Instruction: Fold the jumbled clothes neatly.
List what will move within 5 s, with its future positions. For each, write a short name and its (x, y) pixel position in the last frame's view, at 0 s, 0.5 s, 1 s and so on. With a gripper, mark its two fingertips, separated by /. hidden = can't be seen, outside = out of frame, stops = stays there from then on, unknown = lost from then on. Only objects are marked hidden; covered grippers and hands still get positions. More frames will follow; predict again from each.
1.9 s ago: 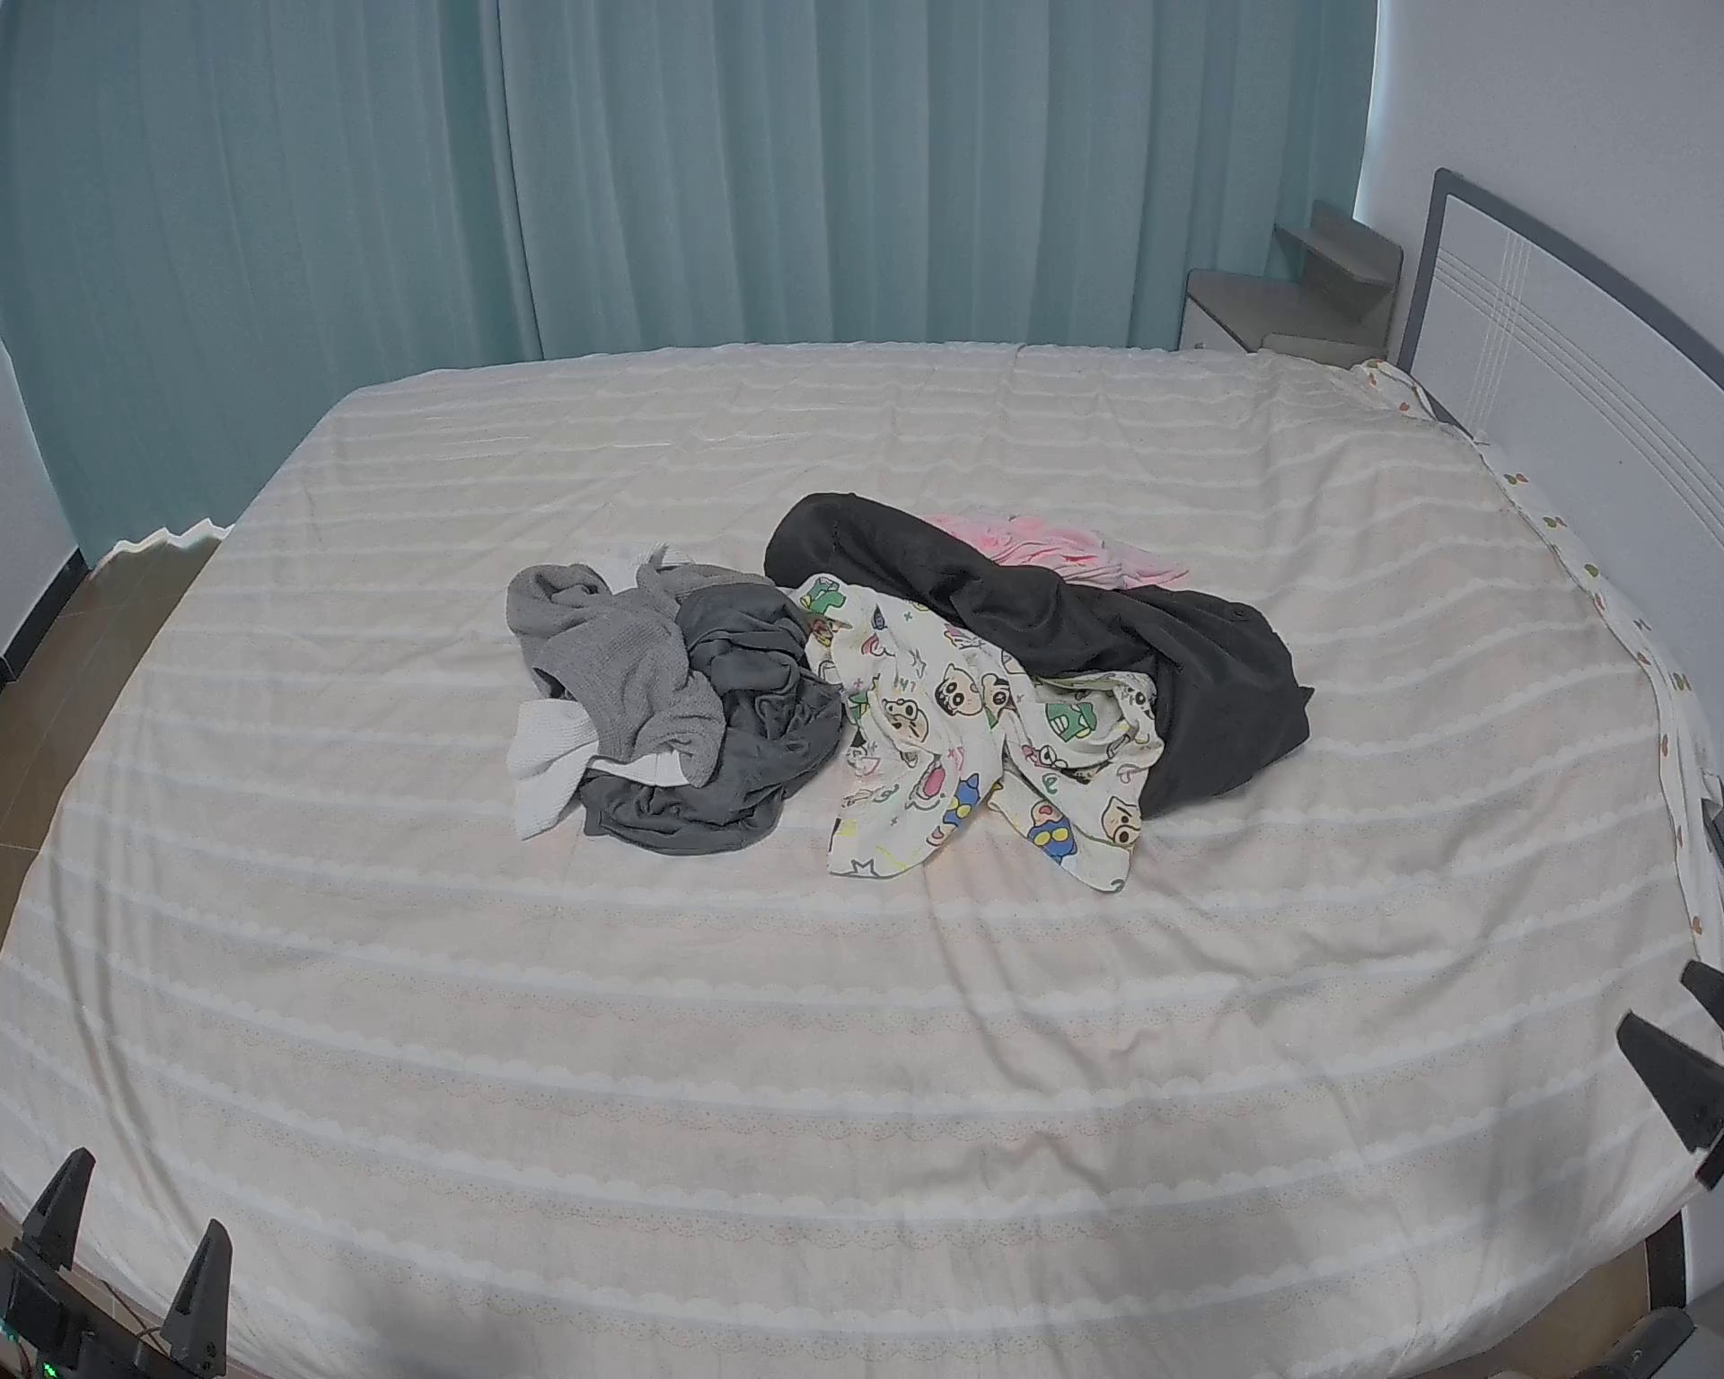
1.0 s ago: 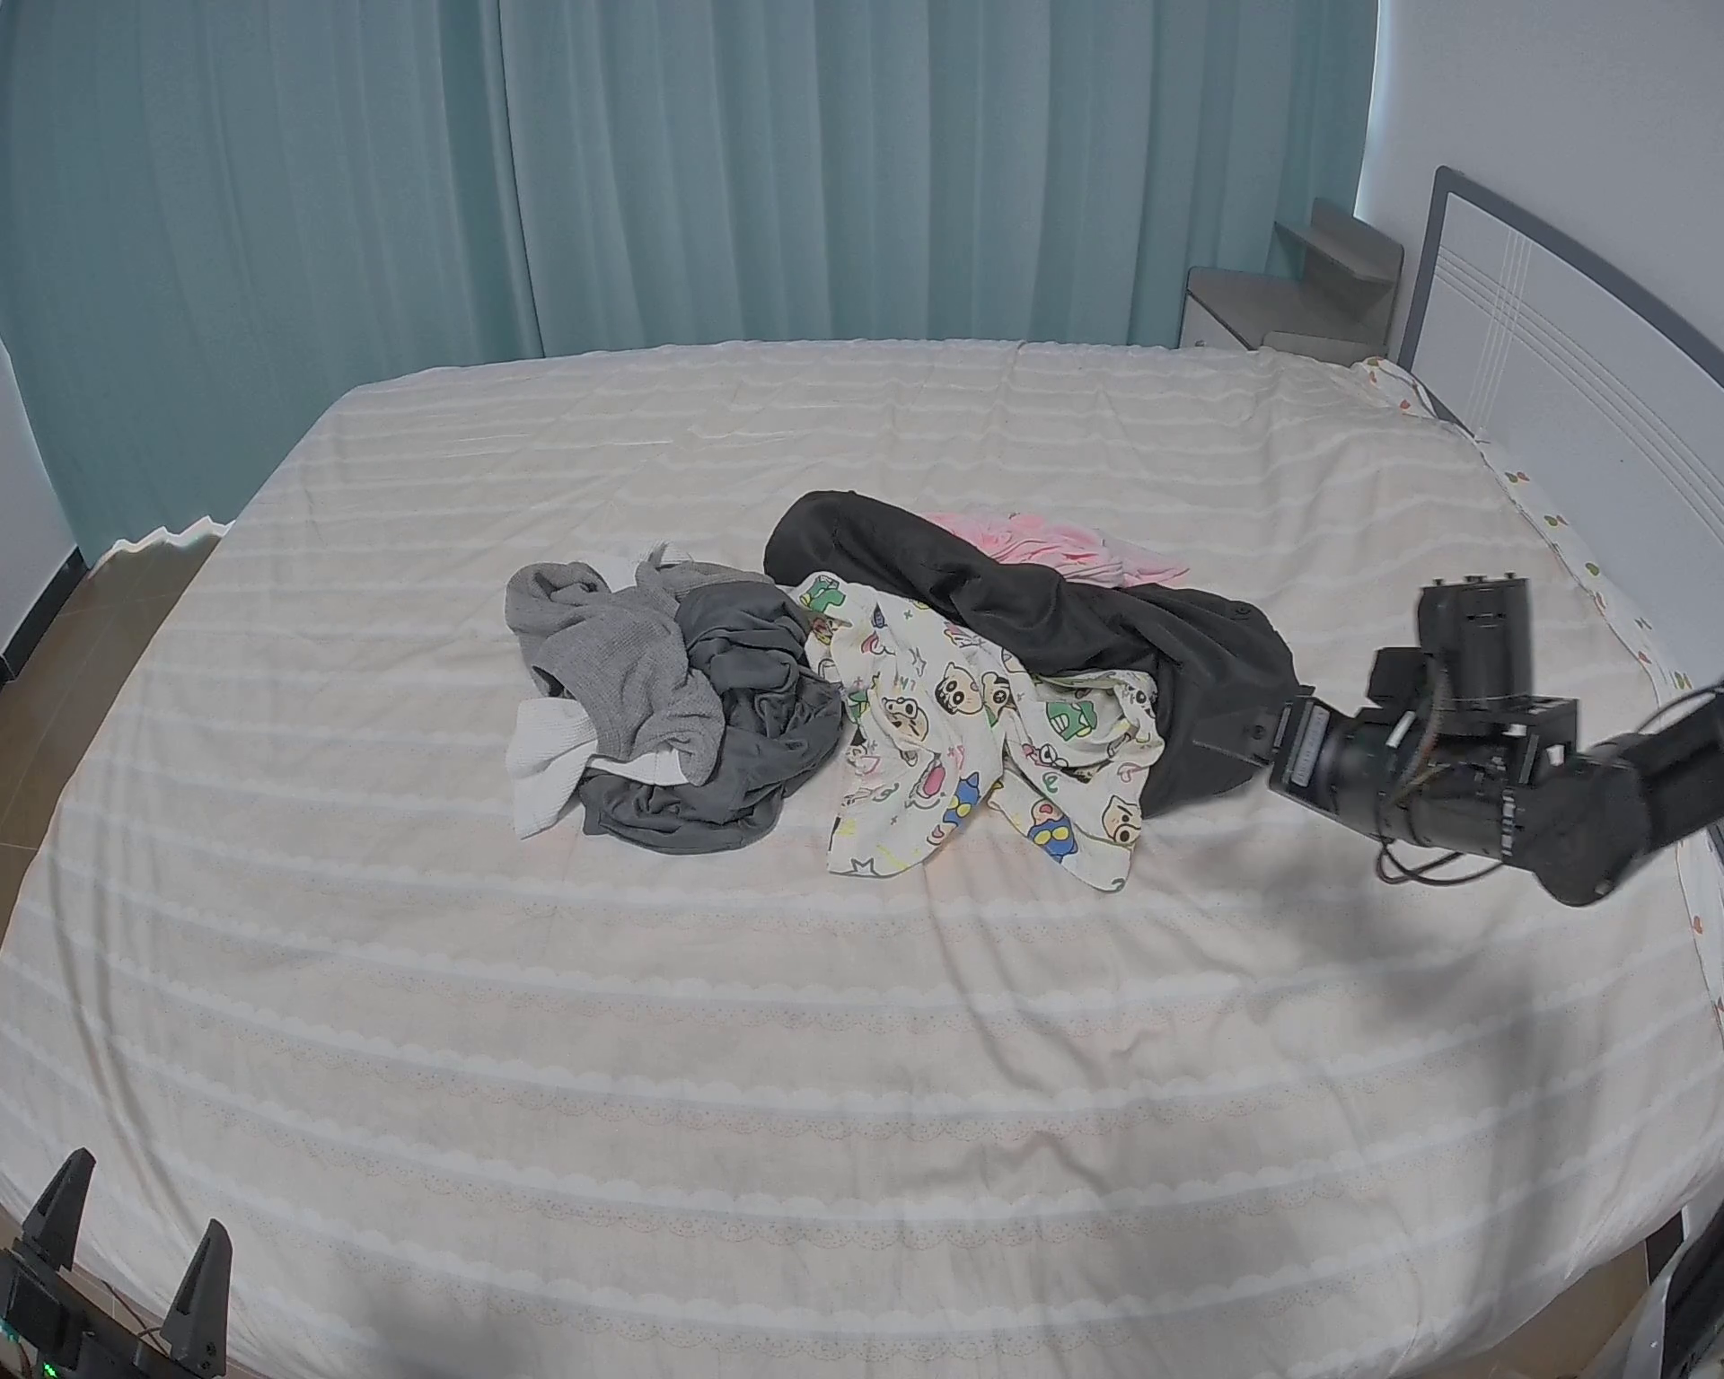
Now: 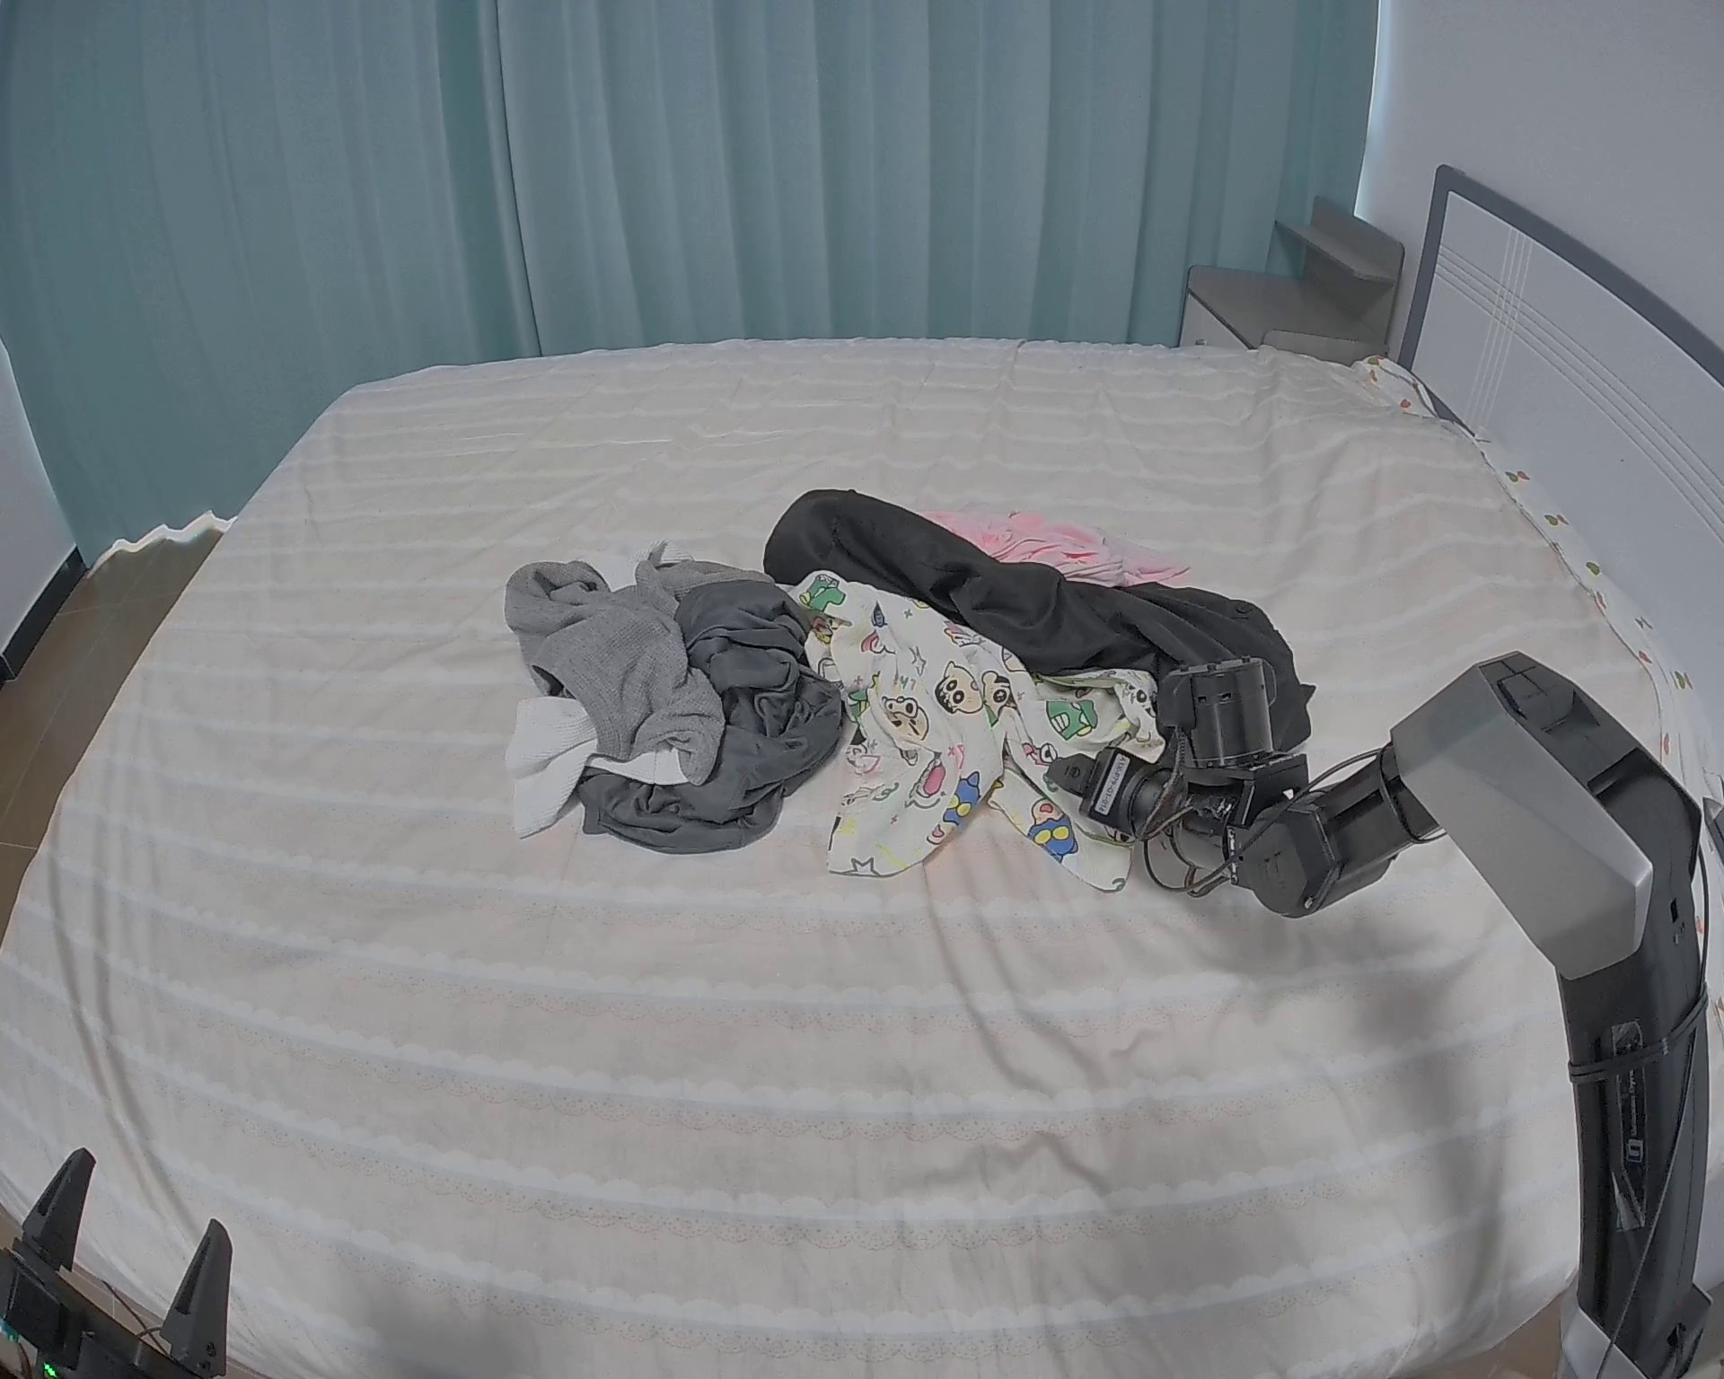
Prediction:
white cartoon-print pajama shirt: (970, 727) (970, 727) (972, 724) (974, 720) (996, 720) (1031, 721) (1066, 721) (1050, 685) (994, 610) (978, 566) (967, 533)
robot's left gripper: (90, 1155)/(214, 1222) (91, 1155)/(214, 1222) (91, 1155)/(214, 1222) (90, 1155)/(214, 1222) (90, 1155)/(214, 1222) (94, 1153)/(215, 1224) (52, 943)/(119, 1057) (491, 1109)/(588, 1278) (587, 1179)/(698, 1327) (625, 1111)/(773, 1221) (657, 1071)/(817, 1147)
robot's right gripper: (1057, 772)/(1152, 816) (1052, 803)/(1098, 821) (1095, 818)/(1100, 820) (1113, 818)/(1118, 821) (1126, 766)/(1131, 769) (1161, 665)/(1165, 669) (1178, 449)/(1182, 455) (1050, 158)/(1057, 170) (966, 41)/(975, 54) outside outside

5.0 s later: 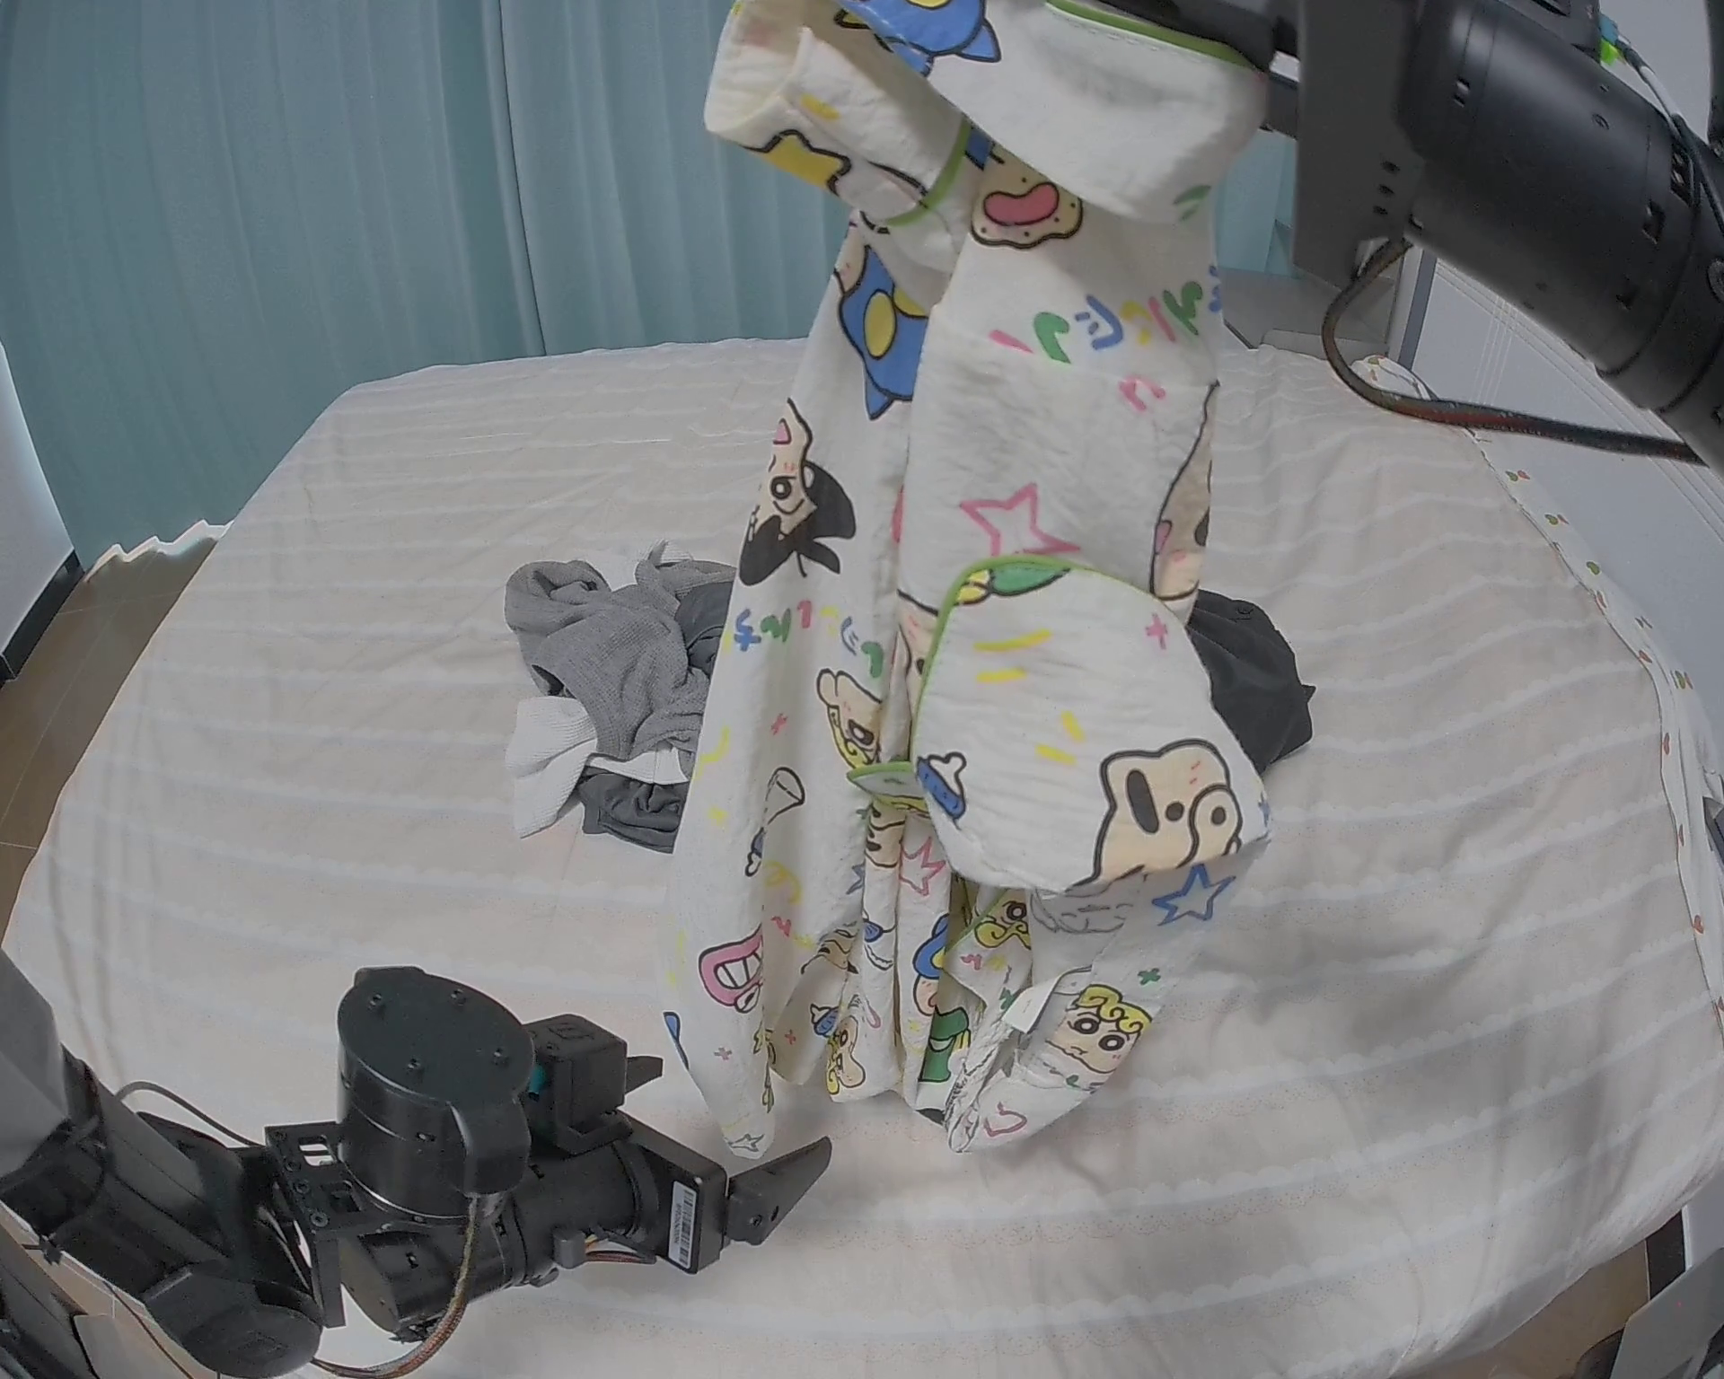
white cartoon-print pajama shirt: (967, 533) (959, 549) (997, 636) (1034, 722) (963, 641) (892, 560) (874, 584) (869, 634) (862, 668) (843, 650) (828, 661)
robot's left gripper: (657, 1071)/(817, 1147) (673, 1015)/(834, 1061) (724, 1063)/(731, 1064) (588, 904)/(595, 905) (427, 574)/(434, 572) (208, 267)/(214, 262) (176, 369)/(182, 364) (176, 398)/(181, 393) (177, 398)/(182, 394) (159, 407)/(164, 403) (148, 411)/(153, 407)
robot's right gripper: outside outside outside (1175, 137)/(1181, 147) (1322, 285)/(1326, 293) (1436, 90)/(1438, 100) (1464, 214)/(1465, 224) (1478, 216)/(1479, 226) (1457, 243)/(1458, 252) (1429, 227)/(1430, 237) (1402, 218)/(1403, 228)

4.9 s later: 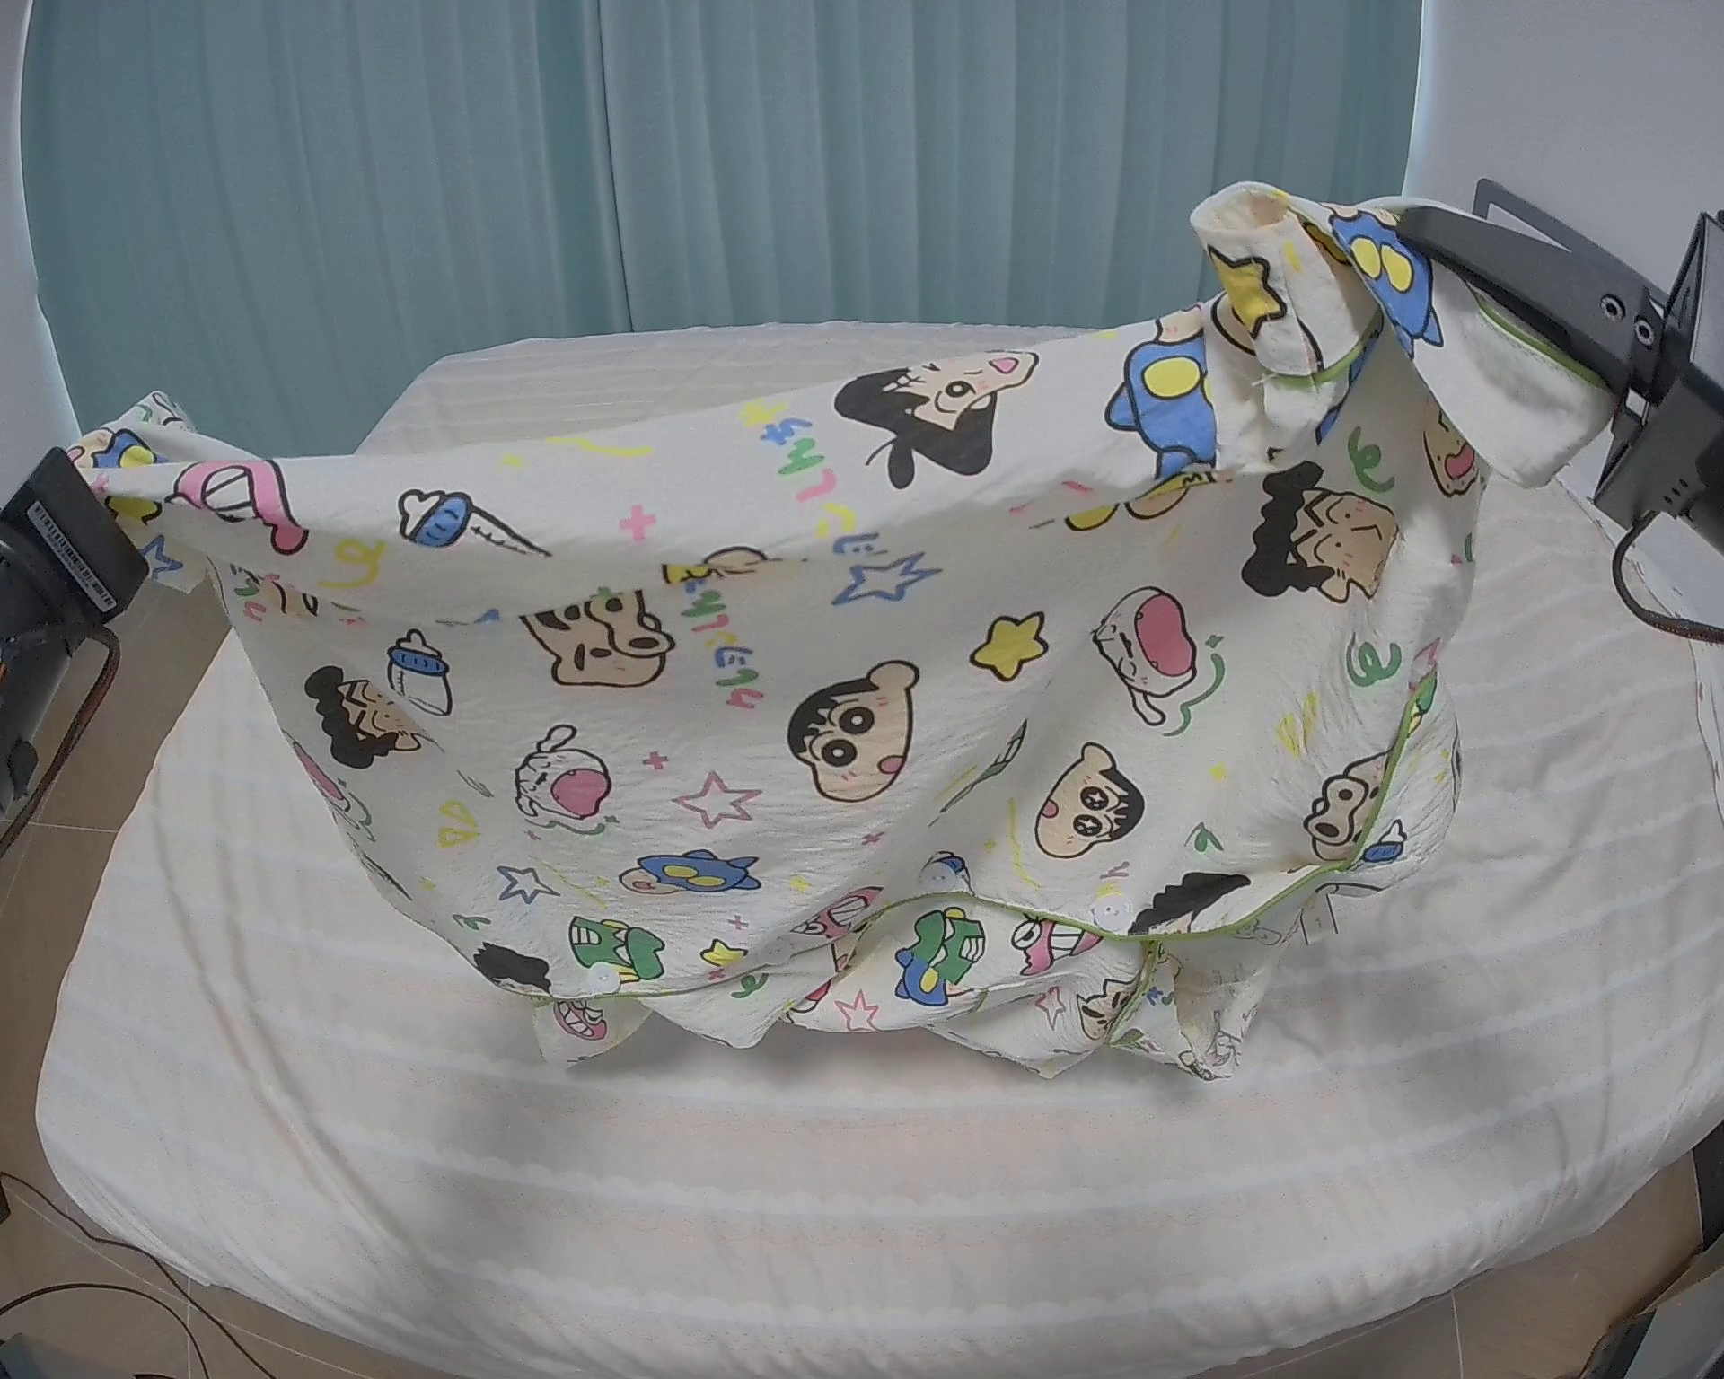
white cartoon-print pajama shirt: (830, 663) (820, 657) (819, 663) (827, 660) (844, 689) (869, 747) (882, 817) (890, 893) (884, 929) (881, 969) (878, 990)
robot's left gripper: (151, 411)/(156, 406) (139, 409)/(144, 405) (139, 422)/(144, 418) (146, 448)/(151, 444) (113, 454)/(117, 450) (85, 484)/(90, 480) (182, 659)/(187, 657) (279, 702)/(286, 701) (392, 619)/(398, 617) (491, 634)/(497, 633) (519, 650)/(538, 646)
robot's right gripper: (1405, 218)/(1406, 228) (1396, 223)/(1398, 233) (1395, 234)/(1396, 244) (1417, 254)/(1417, 263) (1505, 238)/(1504, 248) (1587, 200)/(1584, 210) (1442, 422)/(1443, 429) (1355, 530)/(1358, 535) (1289, 590)/(1294, 594) (1216, 655)/(1221, 658) (1138, 670)/(1164, 685)

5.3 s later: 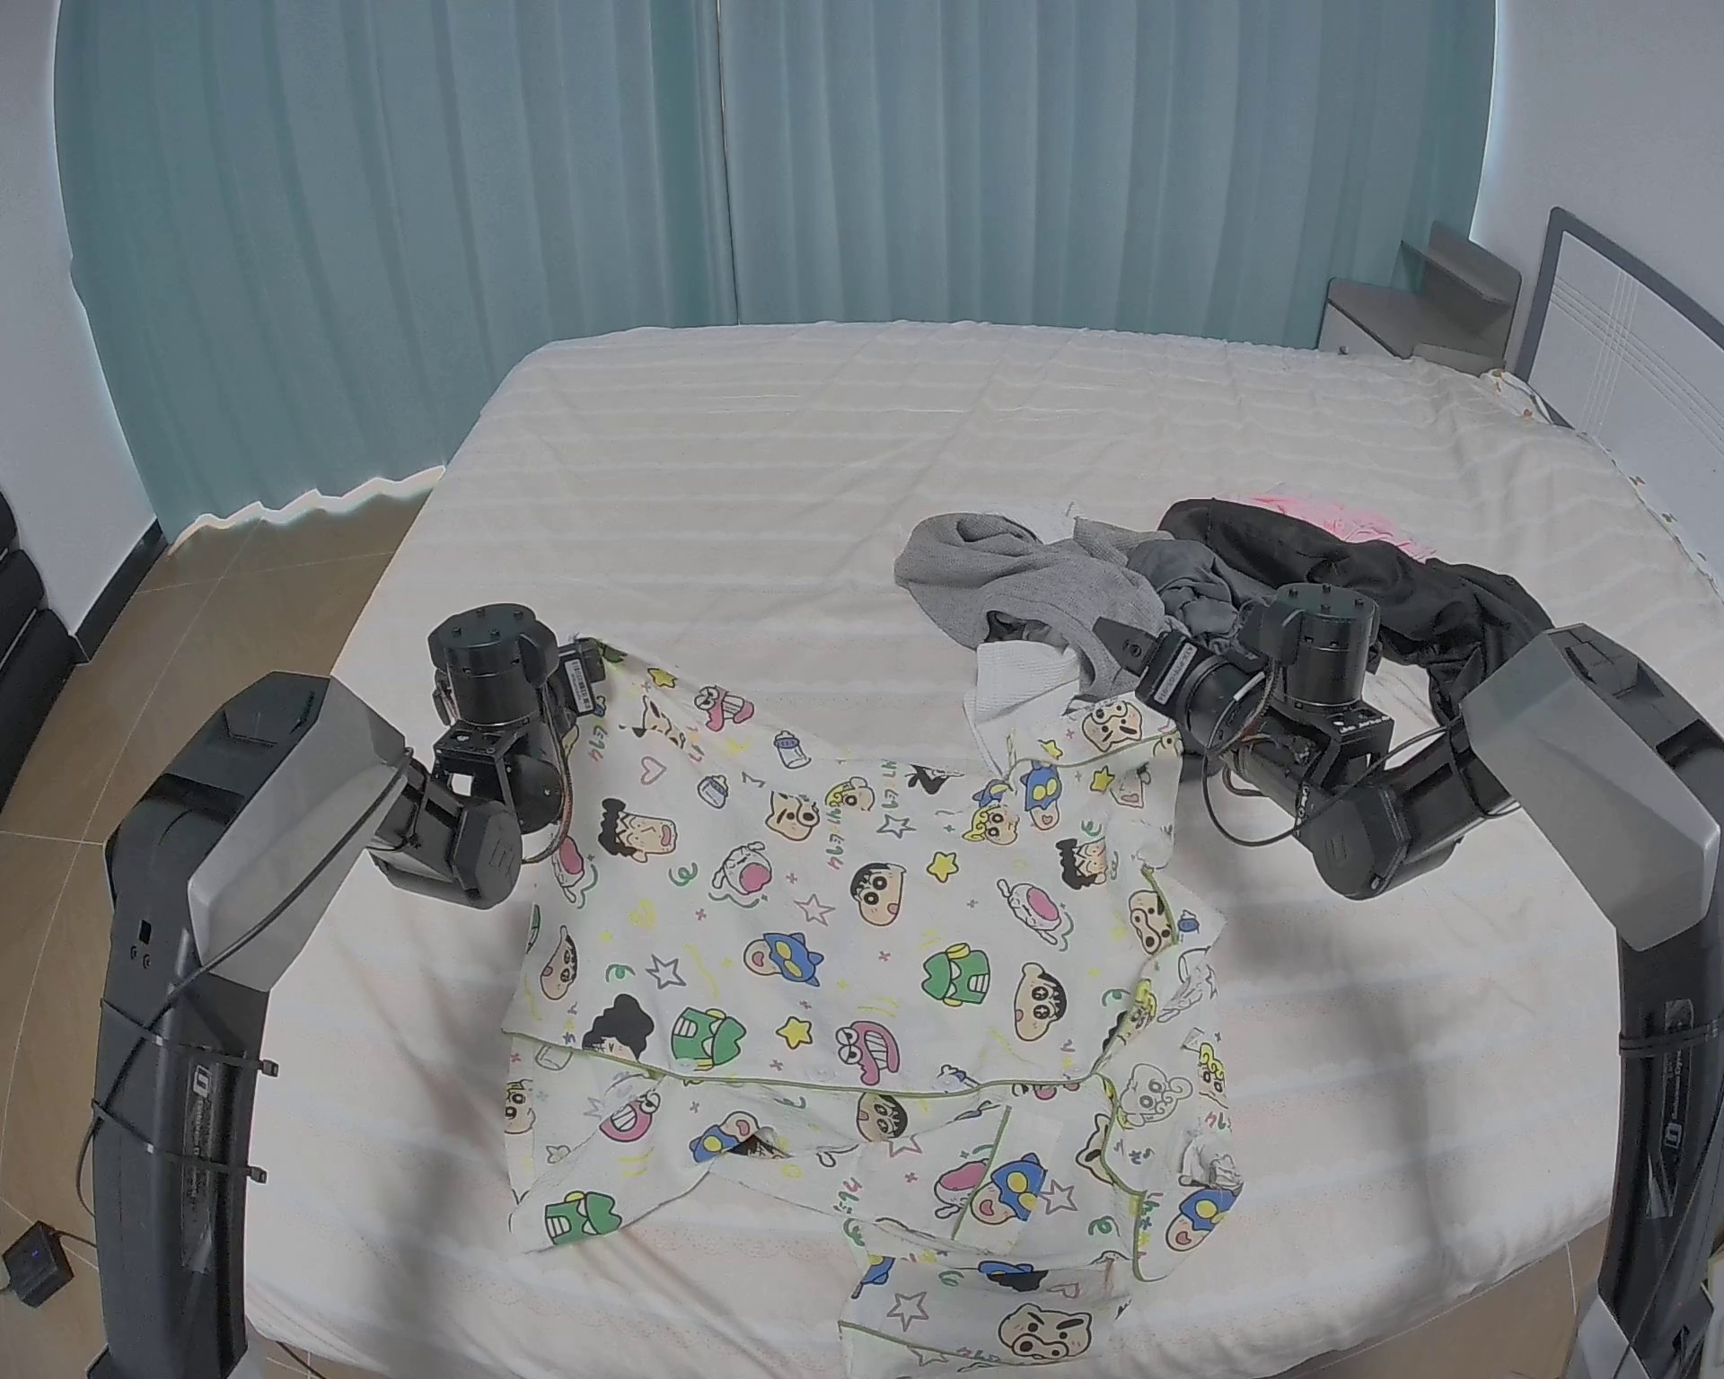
white cartoon-print pajama shirt: (875, 999) (875, 1002) (875, 1002) (875, 1002) (879, 1001) (897, 994) (915, 987) stops
robot's left gripper: (459, 668)/(568, 636) (386, 656)/(489, 623) (369, 762)/(473, 719) (394, 963)/(471, 869) (394, 964)/(468, 867) (386, 962)/(460, 864) (417, 1006)/(503, 920) (478, 1103)/(578, 1039) (515, 1033)/(614, 972) (513, 879)/(609, 819) (544, 820)/(643, 779)
robot's right gripper: (1105, 629)/(1191, 680) (1177, 697)/(1253, 755) (1218, 869)/(1290, 907) (1188, 1041)/(1260, 1054) (1158, 1071)/(1228, 1081) (1196, 1070)/(1199, 1070) (1285, 1009)/(1289, 1009) (1286, 998)/(1344, 997) (1270, 985)/(1350, 979) stops

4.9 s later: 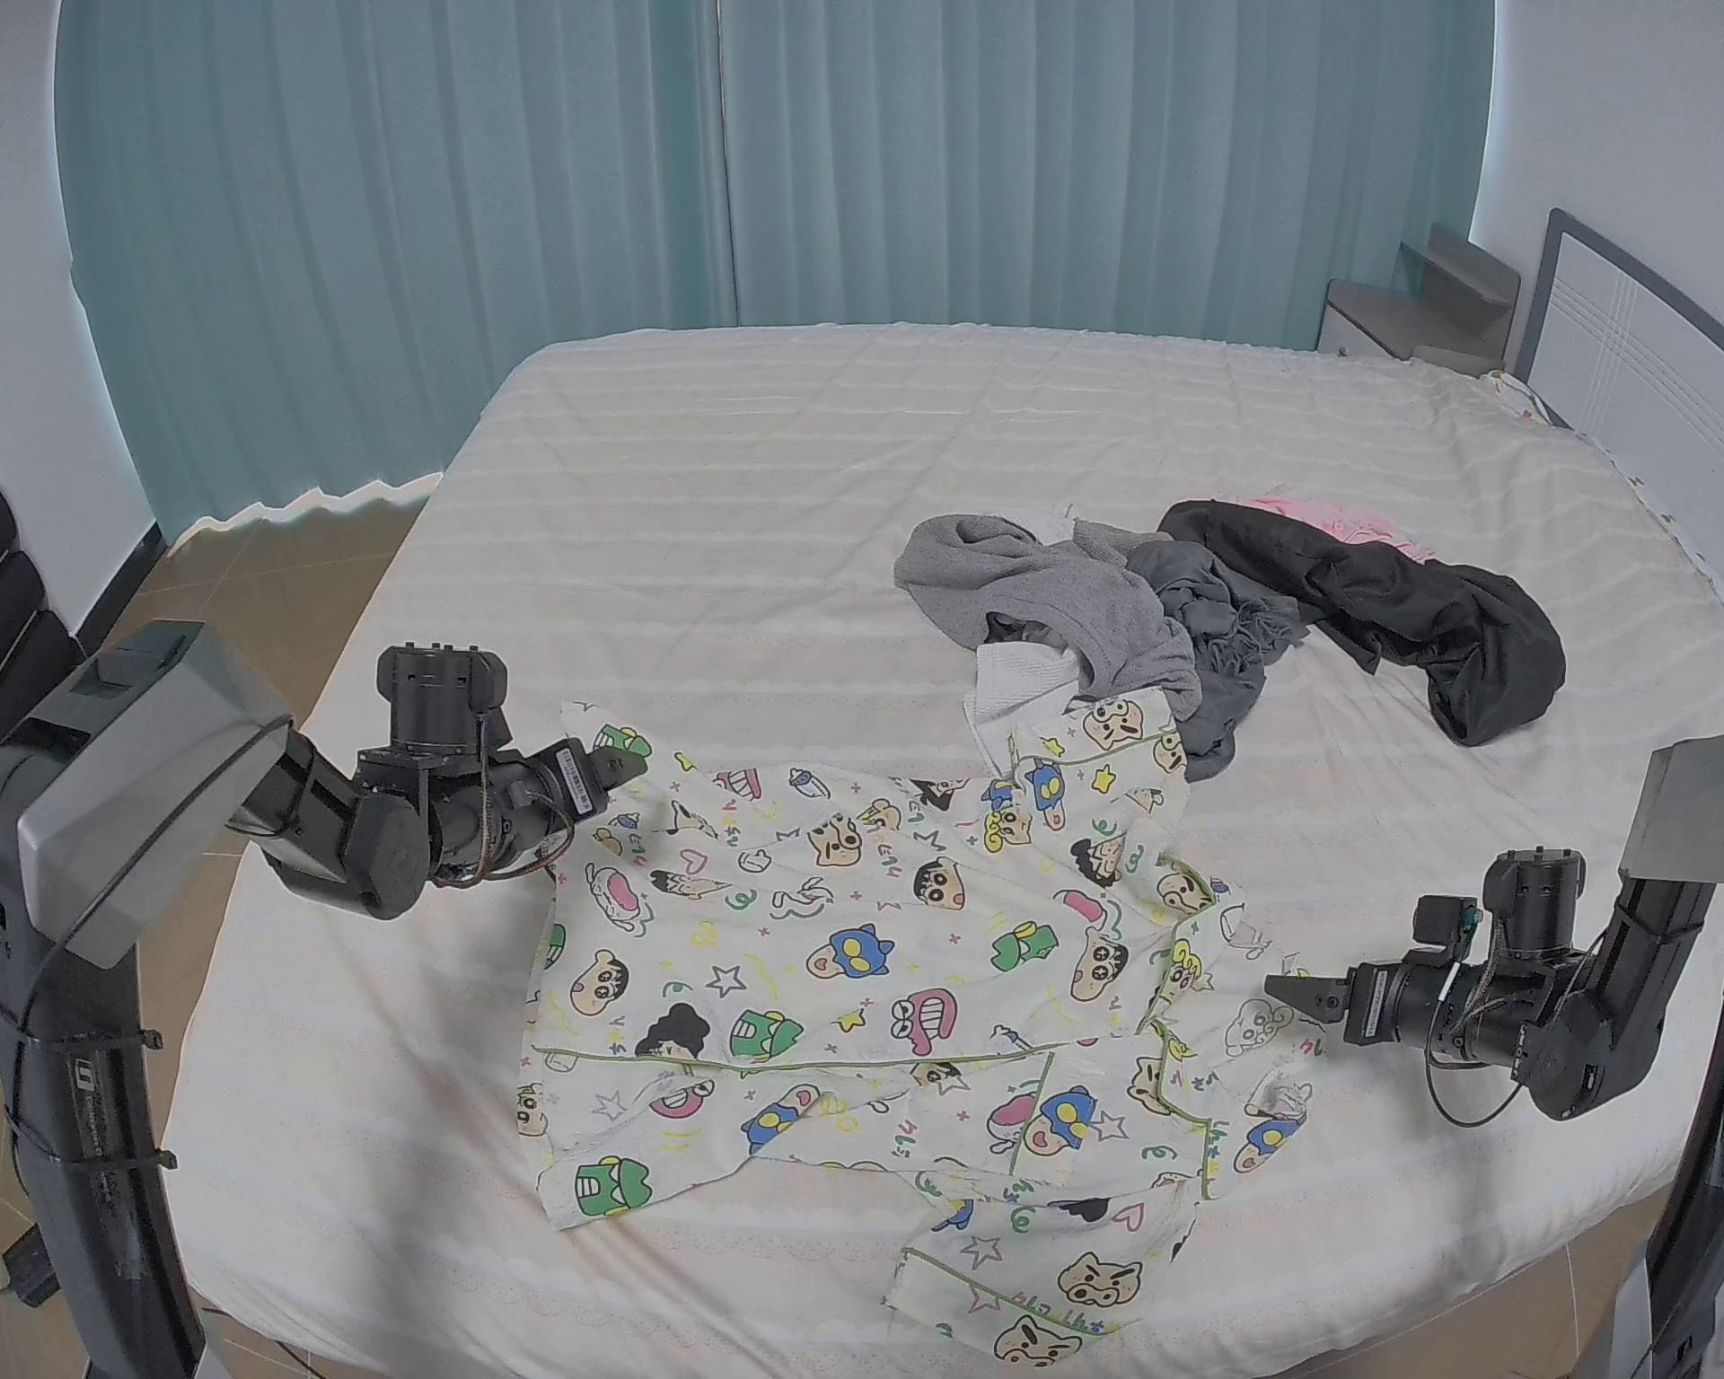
robot's left gripper: (540, 812)/(638, 767) (561, 849)/(659, 812) (596, 830)/(600, 829) (575, 727)/(580, 726) (547, 687)/(589, 666) (509, 753)/(607, 710) (468, 970)/(568, 913) (507, 1080)/(592, 997) (535, 1112)/(623, 1037) (575, 1062)/(586, 1052) (527, 977)/(531, 974)

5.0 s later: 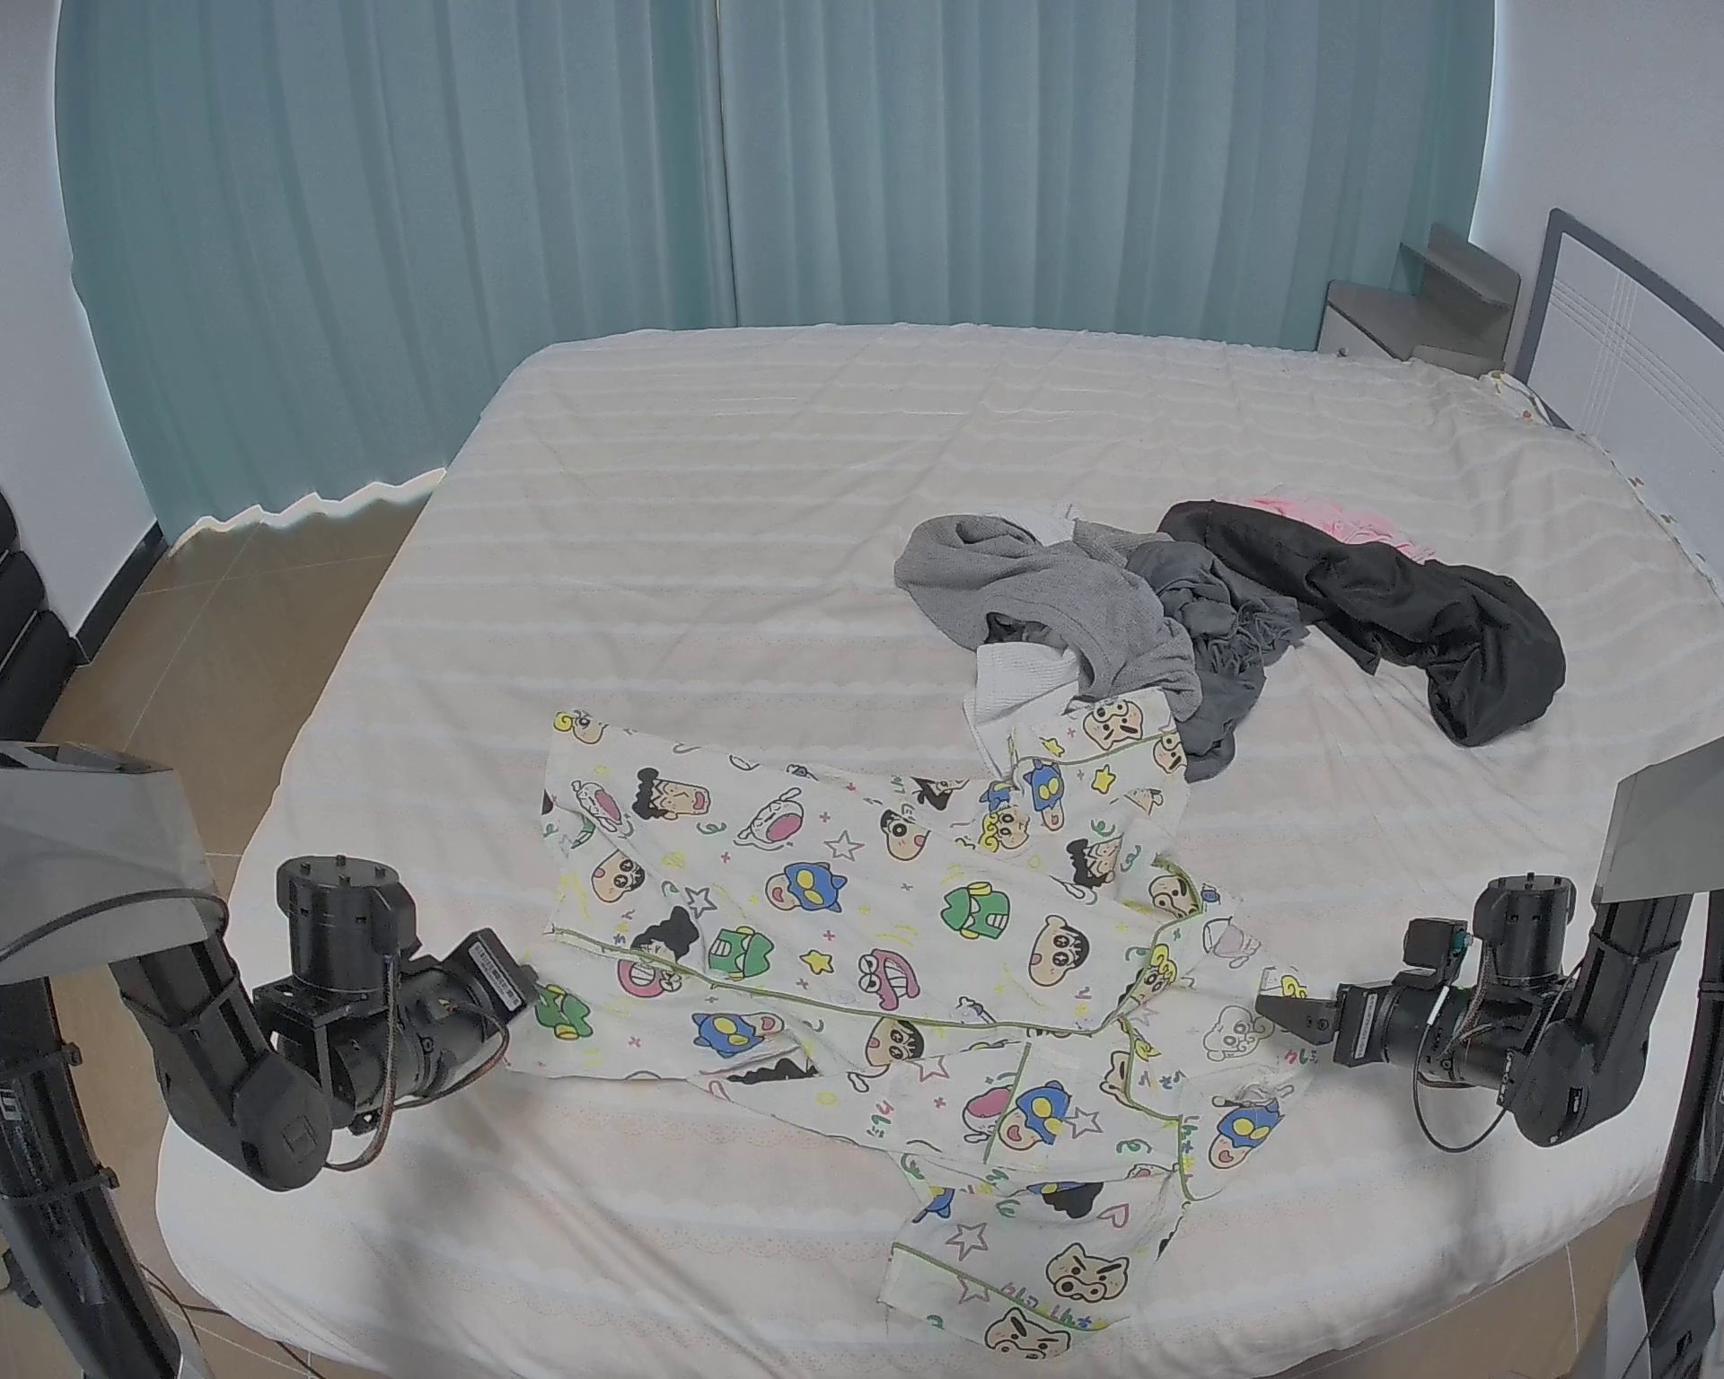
robot's left gripper: (527, 977)/(531, 974) (509, 844)/(513, 841) (538, 753)/(542, 750) (557, 722)/(561, 720) (533, 713)/(640, 683) (475, 864)/(581, 844) (467, 988)/(552, 929) (521, 972)/(612, 959) (527, 962)/(620, 961) (554, 955)/(601, 955) (553, 968)/(557, 968)

